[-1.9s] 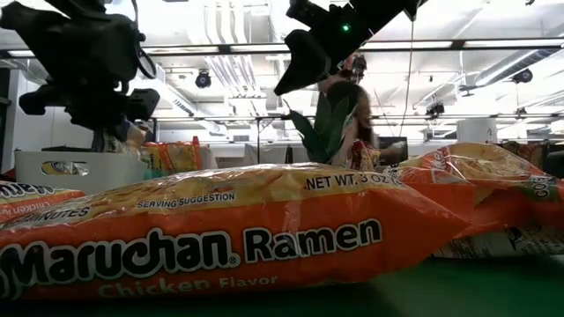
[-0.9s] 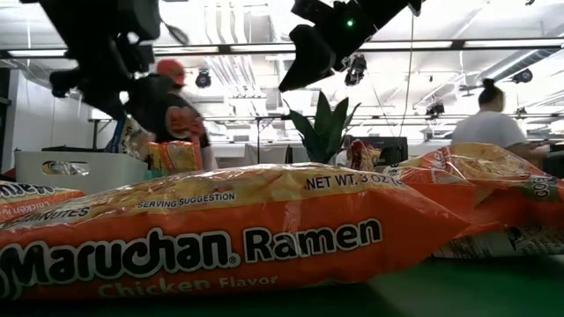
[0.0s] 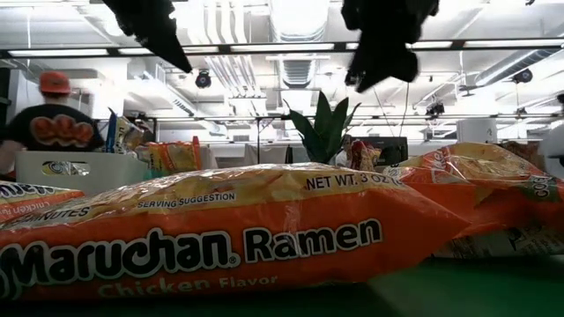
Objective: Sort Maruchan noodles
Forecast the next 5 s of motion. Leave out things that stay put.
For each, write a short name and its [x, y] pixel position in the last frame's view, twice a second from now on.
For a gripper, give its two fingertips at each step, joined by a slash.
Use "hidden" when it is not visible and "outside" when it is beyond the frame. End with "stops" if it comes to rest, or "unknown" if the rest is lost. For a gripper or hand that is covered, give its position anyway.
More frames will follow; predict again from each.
robot's left gripper: [184, 67]/[189, 70] [222, 25]/[206, 22] [229, 27]/[224, 25] [226, 30]/[225, 30] [224, 44]/[222, 38] [246, 83]/[246, 79] [287, 129]/[291, 126] [293, 145]/[304, 135] [302, 180]/[318, 165] [330, 204]/[349, 185] [345, 192]/[346, 191]
robot's right gripper: [353, 78]/[359, 92] [465, 145]/[475, 150] outside outside [381, 136]/[381, 137] [393, 151]/[393, 151] [404, 180]/[404, 180] [413, 204]/[413, 204] [413, 204]/[413, 204] [411, 203]/[411, 203] [402, 194]/[402, 194]

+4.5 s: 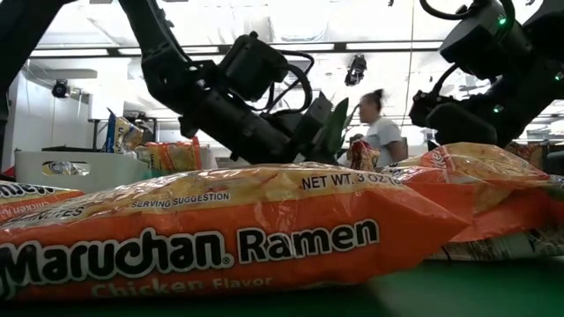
blue ramen packet: hidden hidden hidden [279, 114] [183, 79] [119, 73] [101, 112] [93, 139] [97, 144] [99, 146] [99, 149]
robot's left gripper: [330, 204]/[349, 185] [345, 192]/[346, 191] [333, 138]/[333, 138] [289, 53]/[289, 53] [171, 29]/[171, 29] [121, 56]/[121, 56] [92, 103]/[92, 103] [119, 132]/[119, 132] [123, 150]/[123, 150] [133, 126]/[135, 126] [152, 89]/[157, 88]
robot's right gripper: [411, 203]/[411, 203] [402, 194]/[402, 194] [395, 124]/[395, 124] [393, 47]/[393, 47] [386, 40]/[386, 40] [386, 41]/[386, 41] [386, 42]/[386, 42] [386, 42]/[386, 42] [387, 46]/[387, 46] [384, 37]/[384, 37] [384, 24]/[384, 24]

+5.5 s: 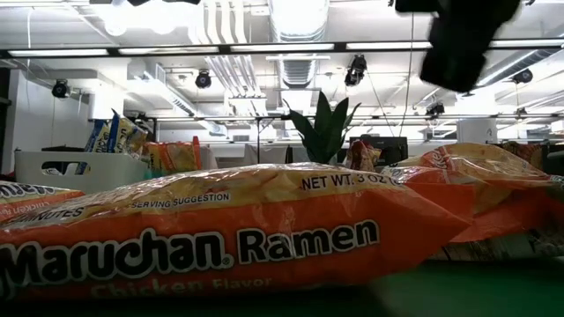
orange chicken ramen packet: [211, 232] [211, 232] [181, 232] [163, 232] stops
orange chicken ramen packet: [478, 202] [475, 203] [389, 201] [337, 199] [298, 198] hidden hidden hidden hidden hidden hidden
robot's left gripper: [199, 1]/outside [204, 27]/[204, 22] [214, 30]/[216, 26] [225, 60]/[227, 60] [226, 61]/[228, 60] [221, 91]/[220, 91] [240, 128]/[240, 127] [250, 167]/[250, 168] [239, 189]/[238, 191] stops
robot's right gripper: [440, 53]/[440, 53] [527, 171]/[527, 171] [341, 181]/[341, 181] [323, 127]/[323, 127] [269, 184]/[269, 184] [275, 136]/[275, 136] [298, 152]/[298, 152] [295, 146]/[308, 165] [287, 149]/[310, 180] [267, 166]/[288, 199] [259, 180]/[272, 203]

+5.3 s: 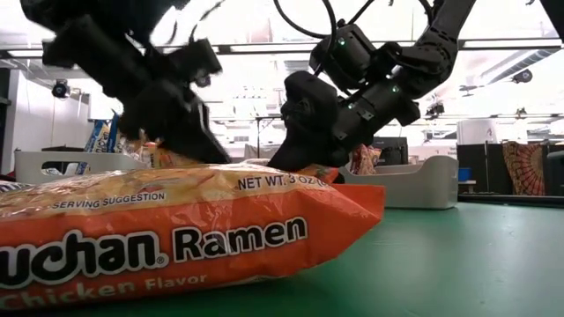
orange chicken ramen packet: [284, 184] [290, 115] [296, 77] [303, 59] [306, 48] [295, 46] [238, 83] [217, 116] [215, 120] [216, 115] [215, 110]
robot's left gripper: [231, 166]/[231, 167] [236, 47]/[236, 43] [244, 24]/[249, 10] [270, 26]/[273, 10] [279, 20]/[280, 16] [273, 21]/[274, 20] [232, 65]/[233, 66] [217, 98]/[217, 99] [212, 115]/[212, 115] [216, 95]/[216, 95] [214, 88]/[214, 88]
robot's right gripper: [263, 182]/[267, 190] [270, 119]/[272, 123] [306, 52]/[307, 54] [301, 32]/[302, 32] [301, 35]/[302, 35] [306, 17]/[312, 25] [327, 9]/[335, 19] [327, 14]/[335, 21] [305, 32]/[315, 40] [253, 61]/[260, 63] [227, 72]/[232, 74]

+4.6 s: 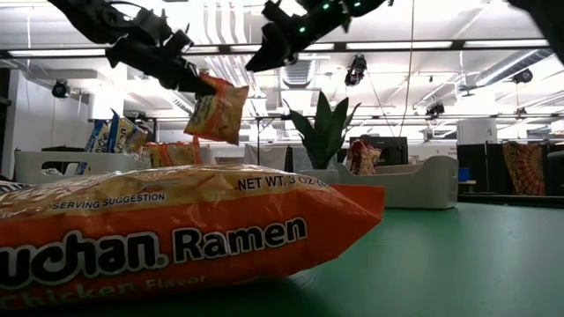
orange chicken ramen packet: [217, 109] [215, 110] [209, 113] [205, 123] [201, 132] [200, 139] [200, 148] [201, 157] [201, 166] stops
robot's left gripper: [215, 91]/[215, 91] [214, 88]/[214, 88] [213, 94]/[213, 94] [209, 100]/[209, 101] [199, 88]/[203, 91] [195, 84]/[203, 84] [195, 84]/[203, 82] [198, 92]/[206, 90] [213, 139]/[217, 138] [209, 131]/[212, 130] [215, 128]/[217, 128]
robot's right gripper: [247, 67]/[253, 69] [225, 78]/[230, 80] [215, 109]/[220, 110] [215, 117]/[216, 117] [212, 124]/[213, 124] [209, 138]/[210, 138] [199, 142]/[202, 140] [196, 145]/[200, 143] [197, 147]/[199, 145] [208, 132]/[210, 131] [262, 106]/[261, 107]

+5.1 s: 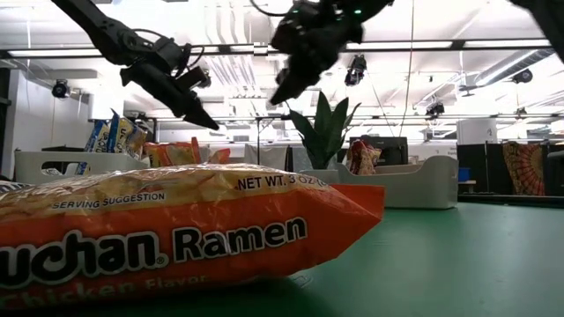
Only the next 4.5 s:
robot's left gripper: [217, 127]/[217, 127] [219, 145]/[218, 144] [214, 160]/[212, 159] [212, 159]/[212, 158] [212, 141]/[212, 141] [230, 97]/[230, 97] [235, 48]/[234, 48] [219, 4]/[219, 4] [164, 27]/[164, 27] [31, 157]/[31, 157]
robot's right gripper: [275, 100]/[273, 102] [300, 81]/[297, 84] [304, 86]/[302, 89] [304, 86]/[302, 88] [304, 87]/[302, 90] [316, 92]/[315, 97] [466, 106]/[465, 115] [453, 110]/[450, 118] [365, 62]/[364, 72] [382, 83]/[387, 118]

